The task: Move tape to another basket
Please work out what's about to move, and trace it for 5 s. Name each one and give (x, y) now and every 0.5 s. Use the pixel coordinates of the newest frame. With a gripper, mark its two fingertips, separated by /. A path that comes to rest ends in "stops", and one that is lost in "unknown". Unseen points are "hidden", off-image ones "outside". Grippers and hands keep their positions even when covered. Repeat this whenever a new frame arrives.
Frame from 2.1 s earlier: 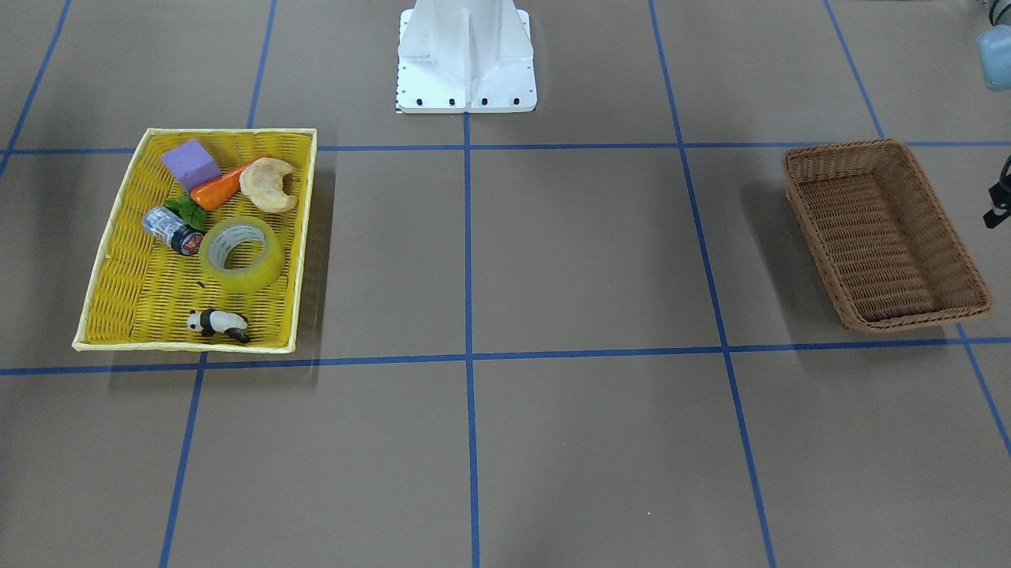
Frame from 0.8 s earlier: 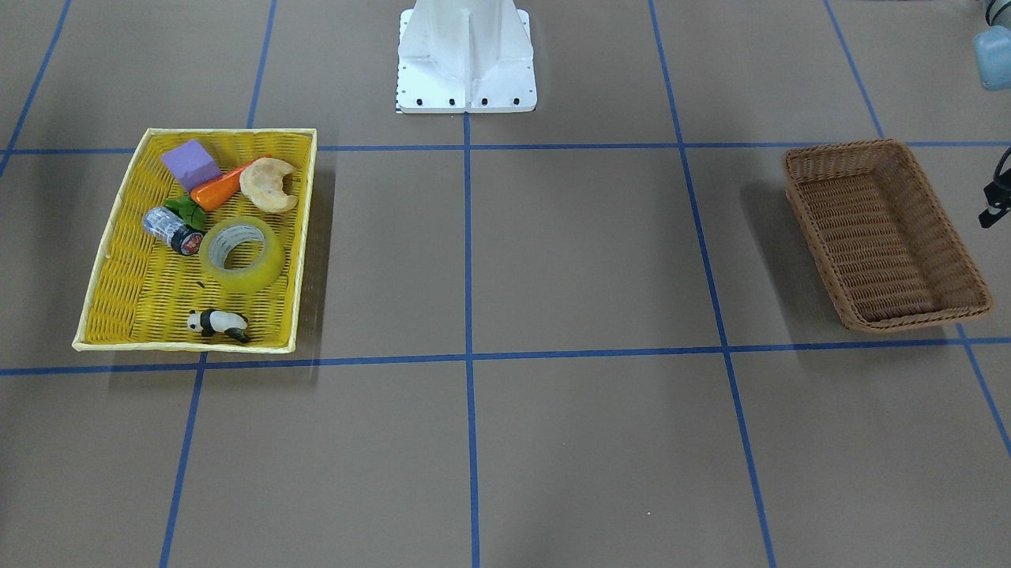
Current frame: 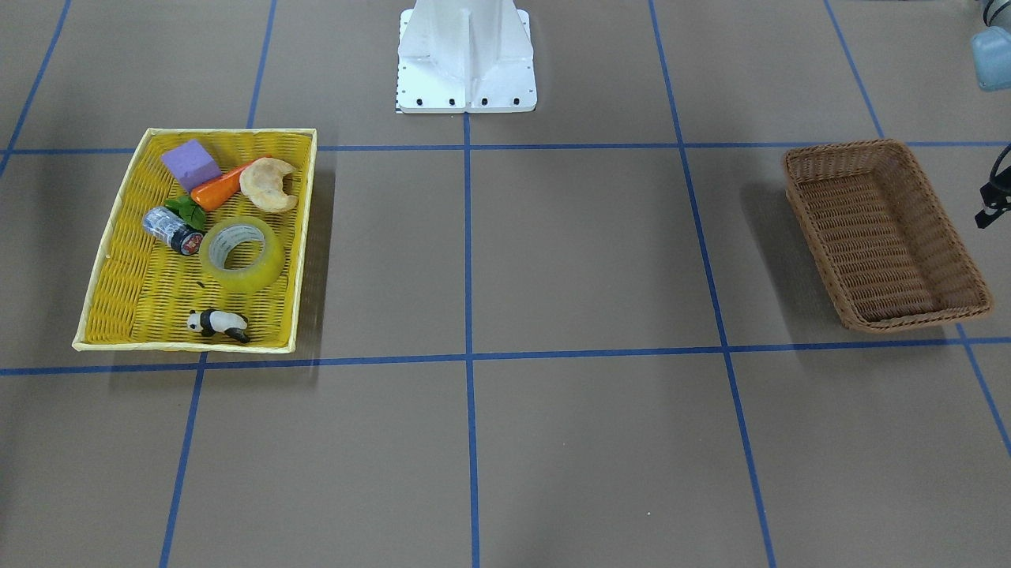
yellow tape roll: (242, 254) (242, 254) (242, 254) (242, 254) (242, 254) (242, 254) (239, 252) (234, 248) (228, 243) (258, 204) (292, 167)
robot's right gripper: outside outside (47, 201)/outside (149, 214)/(93, 249) (218, 229)/(167, 265) (231, 236)/(182, 269) (238, 241)/(195, 271) (225, 254)/(214, 262) (208, 256)/(196, 264) (232, 230)/(222, 239) (284, 174)/(277, 185)

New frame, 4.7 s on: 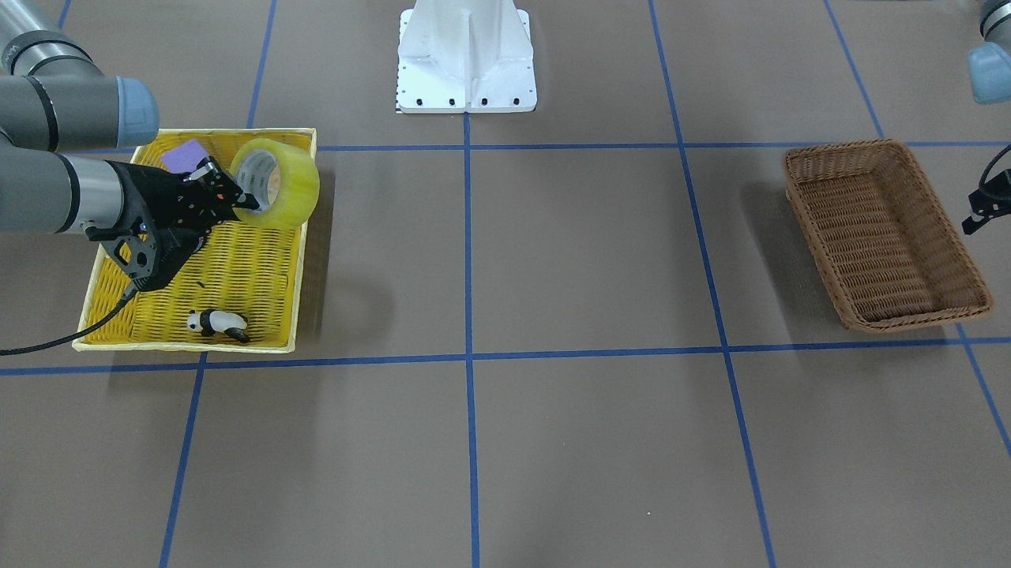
yellow tape roll: (275, 183) (308, 151) (340, 147) (371, 160) (423, 136) (463, 115) (489, 100) (516, 84) (521, 75) (517, 67) (519, 62)
robot's left gripper: outside/(968, 231) outside/(964, 231) outside/(964, 232) outside/(963, 232) outside/(954, 228) (995, 245)/(939, 227) (909, 240)/(864, 218) (841, 209)/(807, 177) (733, 178)/(710, 139) (636, 138)/(624, 97) (594, 84)/(595, 38)
robot's right gripper: (258, 202)/(250, 212) (301, 162)/(295, 173) (323, 172)/(316, 184) (379, 181)/(370, 192) (411, 159)/(403, 170) (466, 132)/(458, 142) (499, 113)/(493, 123) (508, 103)/(502, 113) (515, 94)/(509, 104) (516, 81)/(512, 91) (511, 81)/(509, 92)

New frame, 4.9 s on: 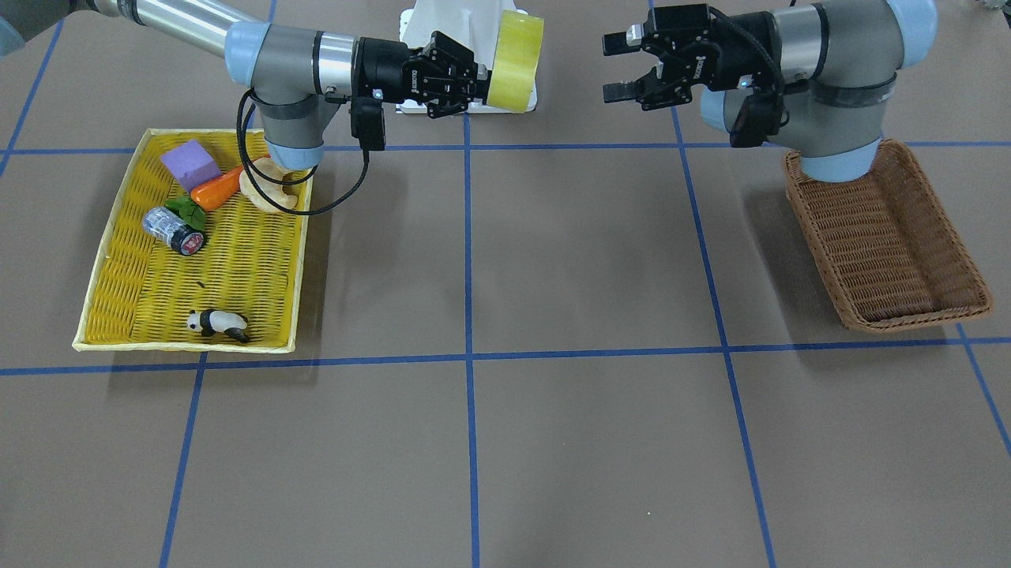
yellow tape roll: (515, 62) (531, 62) (546, 62) (553, 62) (556, 63) (558, 63) (567, 69) (609, 101) (663, 144) (759, 196) (849, 223)
robot's left gripper: (606, 95)/(605, 50) (580, 72)/(583, 25) (577, 66)/(581, 19) (575, 61)/(579, 20) (573, 57)/(577, 19) (566, 48)/(567, 32) (567, 48)/(568, 37) (580, 54)/(581, 42) (663, 123)/(664, 111) (780, 206)/(776, 197) (876, 253)/(868, 249)
robot's right gripper: (510, 82)/(507, 93) (525, 77)/(523, 88) (540, 83)/(538, 94) (548, 84)/(546, 94) (549, 84)/(547, 95) (552, 83)/(550, 94) (543, 72)/(536, 106) (486, 92)/(477, 140) (421, 165)/(398, 216) (285, 235)/(247, 272) (123, 268)/(71, 296)

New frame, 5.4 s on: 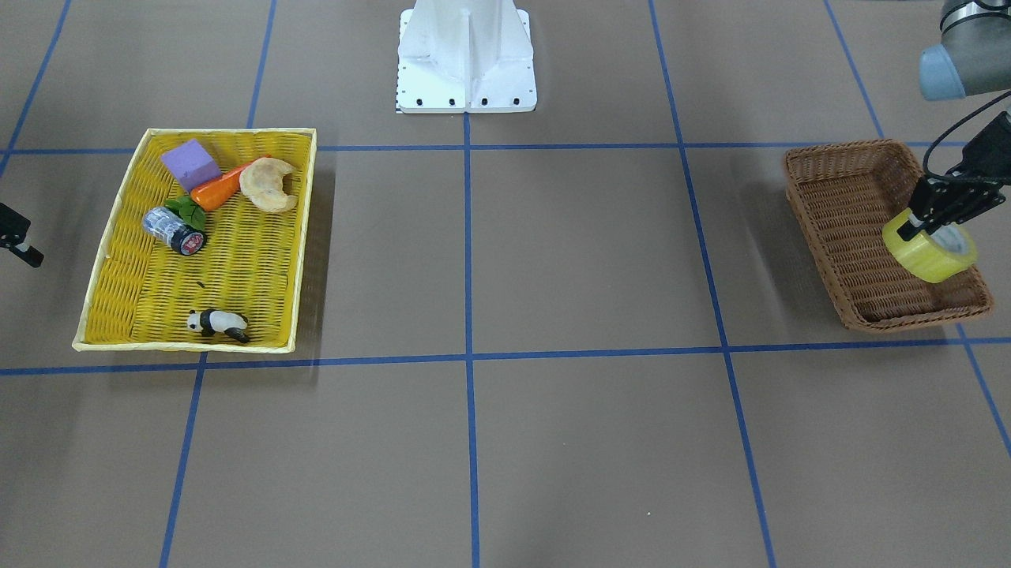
yellow tape roll: (929, 246) (918, 241) (908, 237) (898, 244) (888, 251) (880, 254) (875, 253) stops
robot's left gripper: (911, 240)/(901, 239) (892, 225)/(881, 225) (890, 234)/(879, 235) (881, 247)/(870, 249) (866, 251)/(855, 252) (873, 250)/(848, 253) (896, 243)/(847, 243) (996, 234)/(935, 227) outside/(1009, 215) outside outside
robot's right gripper: (47, 260)/outside (8, 247)/outside outside outside outside outside outside outside outside stops

